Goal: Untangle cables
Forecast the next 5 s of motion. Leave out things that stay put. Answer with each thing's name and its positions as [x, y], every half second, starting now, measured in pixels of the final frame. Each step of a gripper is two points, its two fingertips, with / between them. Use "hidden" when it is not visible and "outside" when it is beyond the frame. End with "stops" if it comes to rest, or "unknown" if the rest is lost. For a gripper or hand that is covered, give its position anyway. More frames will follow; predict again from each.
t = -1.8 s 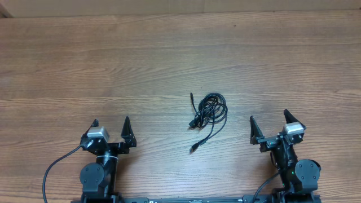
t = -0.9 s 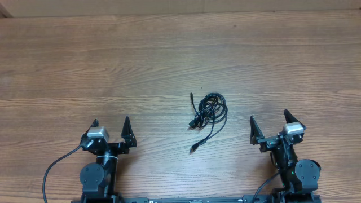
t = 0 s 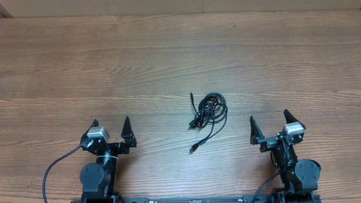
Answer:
robot's left gripper: [99, 121]/[127, 118] [99, 121]/[127, 118] [99, 121]/[127, 118] [99, 121]/[127, 118] [106, 119]/[134, 120] [110, 122]/[139, 127] [111, 118]/[141, 123] [123, 105]/[151, 112] [169, 104]/[193, 118] [187, 113]/[211, 126] [187, 109]/[211, 121]

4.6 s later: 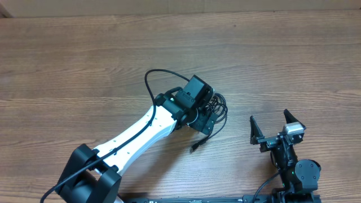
tangled black cable bundle: [210, 114] [210, 114] [210, 114] [209, 115] [208, 118] [207, 121] [207, 123] [206, 125] [207, 125] [219, 138] [230, 145]
robot's left gripper: [187, 111]/[211, 124] [187, 109]/[211, 121] [192, 110]/[207, 118] [196, 114]/[202, 117] [199, 115]/[199, 115] [193, 121]/[193, 122] [191, 121]/[191, 121] [192, 119]/[192, 119] [192, 117]/[192, 118] [205, 128]/[205, 128] [215, 134]/[215, 134]
robot's right gripper: [253, 117]/[283, 110] [253, 117]/[283, 110] [253, 117]/[283, 110] [253, 117]/[283, 110] [253, 117]/[283, 110] [253, 117]/[283, 110] [253, 116]/[284, 110] [247, 120]/[274, 113] [250, 135]/[276, 128] [238, 147]/[259, 131] [235, 154]/[254, 135]

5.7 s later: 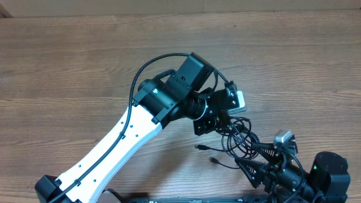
tangled black cable bundle: [236, 139] [241, 135] [249, 135] [248, 129] [243, 120] [240, 121] [243, 125] [241, 117] [238, 109] [236, 106] [241, 105]
robot's left gripper: [230, 123]/[230, 123] [238, 119]/[238, 119] [248, 123]/[248, 124] [251, 114]/[251, 114] [236, 95]/[236, 95] [235, 102]/[235, 102] [236, 106]/[236, 106] [237, 104]/[237, 104] [233, 90]/[233, 91] [231, 88]/[231, 88] [237, 90]/[237, 90]
robot's right gripper: [237, 159]/[251, 145] [241, 154]/[251, 147] [242, 154]/[251, 147] [244, 153]/[249, 149] [239, 155]/[254, 144] [243, 143]/[265, 129] [256, 131]/[269, 126] [255, 135]/[256, 134] [254, 139]/[255, 139] [248, 144]/[260, 138] [246, 139]/[265, 129]

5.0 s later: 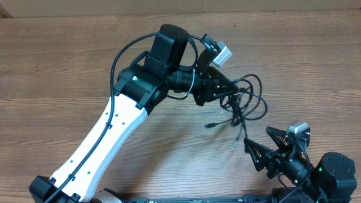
tangled black cable bundle: [241, 105] [252, 122] [259, 129] [262, 126] [262, 120] [259, 119] [256, 121] [252, 121] [242, 108] [242, 106] [247, 106]
robot's left gripper: [237, 90]/[237, 90] [249, 106]/[250, 107] [259, 118]/[259, 119] [254, 113]/[257, 119] [234, 106]/[248, 125] [231, 102]/[246, 123] [241, 109]/[245, 115] [244, 112]/[244, 113] [234, 100]/[234, 100] [234, 99]/[234, 99] [242, 96]/[242, 96]
robot's right gripper: [246, 139]/[265, 129] [256, 123]/[280, 117] [267, 114]/[283, 112] [269, 109]/[269, 109] [269, 109]/[269, 109] [263, 109]/[263, 109] [259, 111]/[259, 111] [255, 113]/[262, 112] [256, 111]/[275, 109] [258, 114]/[275, 115] [258, 122]/[275, 126]

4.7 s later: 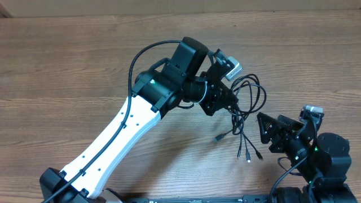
tangled black cable bundle: [245, 108] [248, 104] [251, 100] [252, 101] [251, 105] [243, 105] [226, 100] [210, 96] [228, 100] [236, 102] [229, 113]
robot's left gripper: [237, 101]/[237, 101] [241, 95]/[241, 95] [244, 92]/[244, 92] [248, 94]/[248, 94] [247, 106]/[247, 106] [228, 86]/[228, 86] [223, 82]/[223, 82] [214, 77]/[214, 77] [234, 83]/[234, 83] [246, 87]/[246, 87] [195, 75]/[207, 72]
robot's right gripper: [259, 115]/[277, 117] [253, 125]/[270, 127] [247, 129]/[263, 130] [255, 119]/[273, 121] [259, 107]/[279, 112] [266, 109]/[287, 117] [258, 113]/[282, 121] [235, 120]/[255, 116] [230, 127]/[247, 115] [236, 121]/[237, 121] [237, 120]/[237, 120]

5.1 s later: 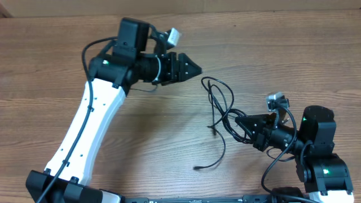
tangled black cable bundle: [227, 116] [232, 110] [246, 119] [234, 110] [225, 102] [225, 101] [225, 101] [225, 103] [218, 97] [207, 89] [203, 89]
robot's left gripper: [189, 75]/[201, 72] [201, 92]/[208, 100] [184, 87]/[201, 94] [198, 98]/[214, 107] [202, 94]/[221, 107] [206, 78]/[227, 95] [206, 78]/[223, 90] [214, 79]/[225, 85] [226, 80]/[226, 81] [209, 68]/[209, 68] [196, 66]/[196, 66]
robot's right gripper: [237, 119]/[237, 119] [244, 112]/[244, 112] [256, 126]/[256, 126] [227, 115]/[227, 115] [225, 96]/[225, 96] [224, 100]/[224, 100] [223, 103]/[223, 103] [221, 105]/[221, 105] [221, 106]/[221, 106] [221, 101]/[222, 101] [223, 97]/[226, 100]

